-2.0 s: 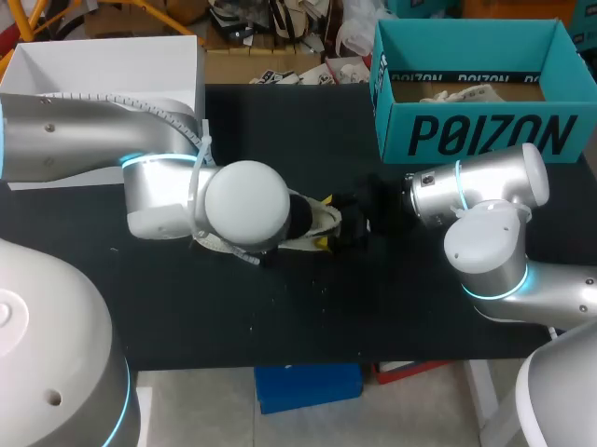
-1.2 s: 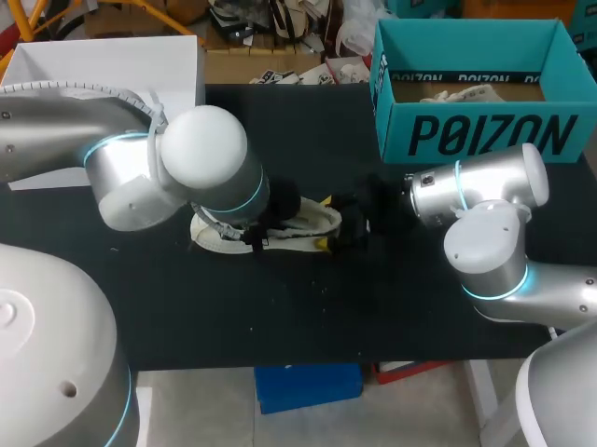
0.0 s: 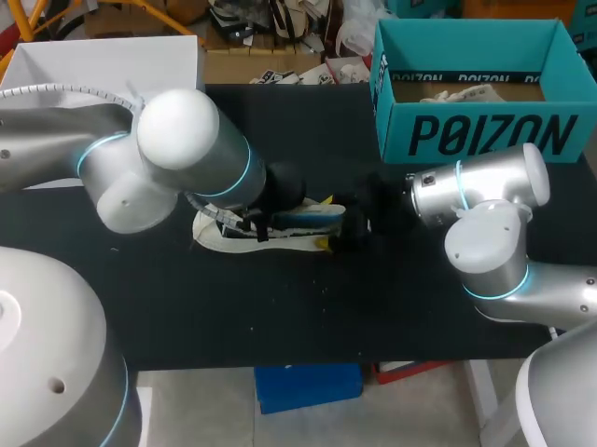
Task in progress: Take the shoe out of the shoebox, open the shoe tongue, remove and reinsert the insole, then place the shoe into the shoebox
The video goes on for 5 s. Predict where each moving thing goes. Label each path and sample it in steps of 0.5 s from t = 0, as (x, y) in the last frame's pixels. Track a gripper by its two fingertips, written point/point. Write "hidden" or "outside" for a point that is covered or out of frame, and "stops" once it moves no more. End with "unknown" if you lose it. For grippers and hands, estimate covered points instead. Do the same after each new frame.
blue and white insole: (277, 220) (282, 217) (290, 214) (297, 206) (305, 180) (307, 155) (309, 131) (320, 92) (332, 77) (345, 61) (346, 61)
robot's left gripper: (281, 207)/(283, 216) (302, 201)/(303, 212) (320, 200)/(320, 203) (325, 204)/(325, 207) (333, 147)/(333, 151) (320, 131)/(320, 134) (318, 91)/(318, 93) (316, 45)/(316, 47) (329, 24)/(328, 25) (337, 12)/(336, 14) (337, 12)/(336, 14)
robot's right gripper: (317, 242)/(320, 213) (317, 242)/(320, 213) (317, 242)/(320, 213) (317, 242)/(320, 213) (317, 242)/(320, 213) (317, 242)/(320, 213) (317, 242)/(320, 213) (317, 242)/(320, 213) (317, 242)/(320, 213) (317, 242)/(320, 213) (335, 233)/(332, 195)

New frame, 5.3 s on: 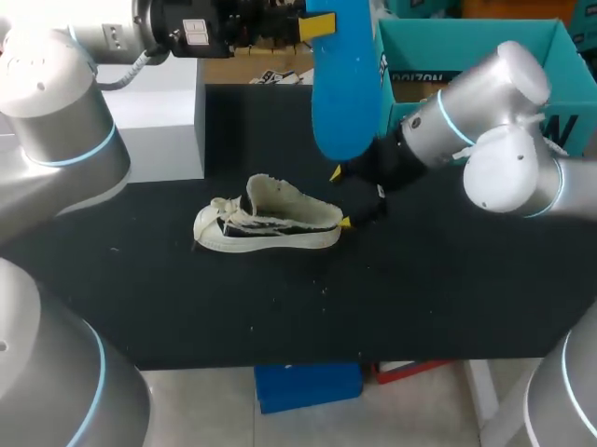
robot's right gripper: (341, 224)/(335, 186) (338, 221)/(329, 183) (332, 220)/(323, 184) (325, 219)/(316, 184) (317, 219)/(312, 185) (317, 221)/(314, 185) (319, 227)/(318, 191) (321, 236)/(322, 201) (320, 240)/(322, 206) (323, 240)/(324, 204) (325, 234)/(321, 196)

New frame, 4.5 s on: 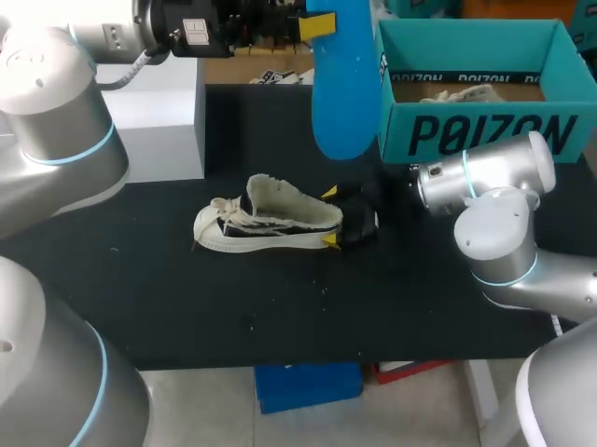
black and white canvas shoe: (268, 218) (268, 218) (268, 218) (268, 218) (268, 218) (268, 218) (270, 217) (271, 210) (297, 191) (311, 182) (309, 189)
robot's right gripper: (323, 240)/(324, 204) (325, 234)/(321, 196) (321, 222)/(310, 185) (315, 208)/(304, 174) (294, 206)/(289, 187) (289, 208)/(286, 198) (282, 206)/(282, 205) (284, 197)/(284, 196) (322, 166)/(322, 165) (320, 160)/(321, 160) (315, 170)/(316, 170)

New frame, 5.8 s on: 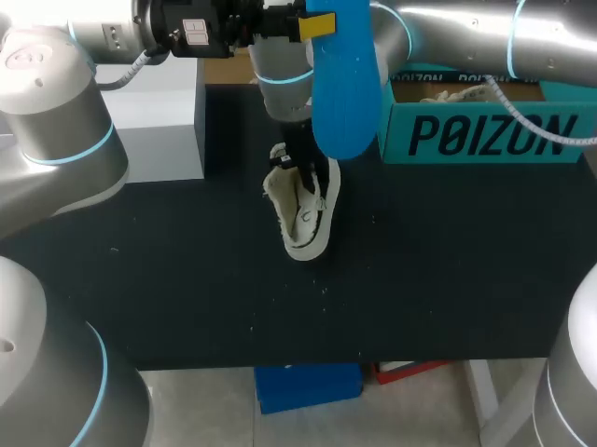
blue and white insole: (346, 61) (346, 61) (346, 61) (346, 61) (346, 61) (345, 69) (342, 82) (346, 87) (350, 135) (342, 196) (333, 221)
robot's left gripper: (337, 12)/(336, 14) (337, 12)/(336, 14) (337, 12)/(336, 14) (337, 12)/(336, 14) (337, 12)/(336, 14) (339, 14)/(339, 17) (351, 66)/(351, 70) (352, 68)/(352, 73) (371, 145)/(370, 149) (356, 217)/(354, 220) (332, 247)/(331, 250)
robot's right gripper: (319, 194)/(320, 193) (313, 189)/(339, 187) (318, 163)/(361, 171) (330, 157)/(366, 171) (343, 146)/(370, 171) (349, 143)/(361, 173) (353, 146)/(358, 176) stops

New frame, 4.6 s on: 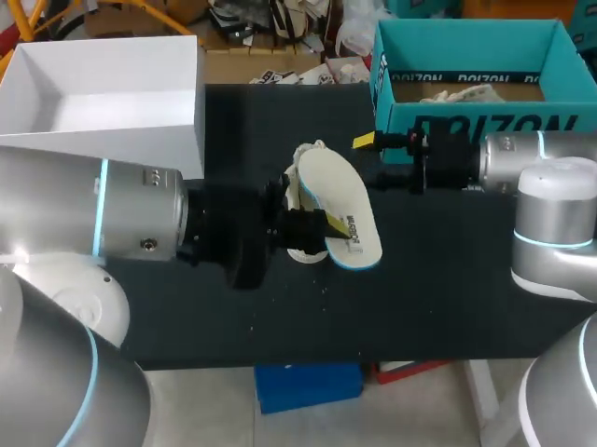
blue and white insole: (340, 208) (331, 224) (322, 240) (319, 248) (322, 227) (327, 206) (332, 193) (337, 180) (338, 174) stops
robot's left gripper: (353, 228)/(352, 231) (332, 252)/(331, 255) (338, 264)/(337, 267) (335, 287)/(334, 289) (334, 257)/(333, 259) (340, 225)/(339, 226) (347, 205)/(347, 206) (347, 202)/(347, 203) (347, 202)/(347, 203) (347, 202)/(347, 203) (347, 192)/(342, 198)
robot's right gripper: (353, 145)/(358, 176) (353, 145)/(358, 175) (353, 145)/(358, 175) (353, 145)/(358, 175) (353, 145)/(358, 176) (353, 145)/(358, 175) (353, 145)/(358, 175) (347, 150)/(351, 179) (343, 148)/(349, 174) (339, 166)/(341, 172) (338, 167)/(339, 168)

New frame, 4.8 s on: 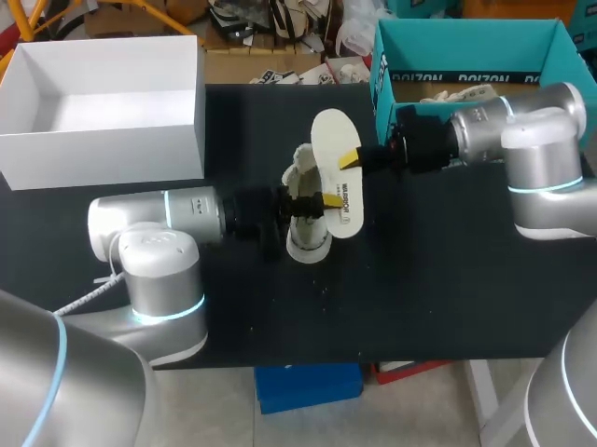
robot's left gripper: (345, 198)/(344, 199) (341, 187)/(323, 202) (343, 175)/(311, 194) (355, 179)/(317, 198) (365, 174)/(320, 192) (371, 180)/(321, 193) (365, 157)/(315, 167) (355, 124)/(308, 134) (348, 102)/(302, 112) (354, 90)/(308, 100) (363, 124)/(315, 135)

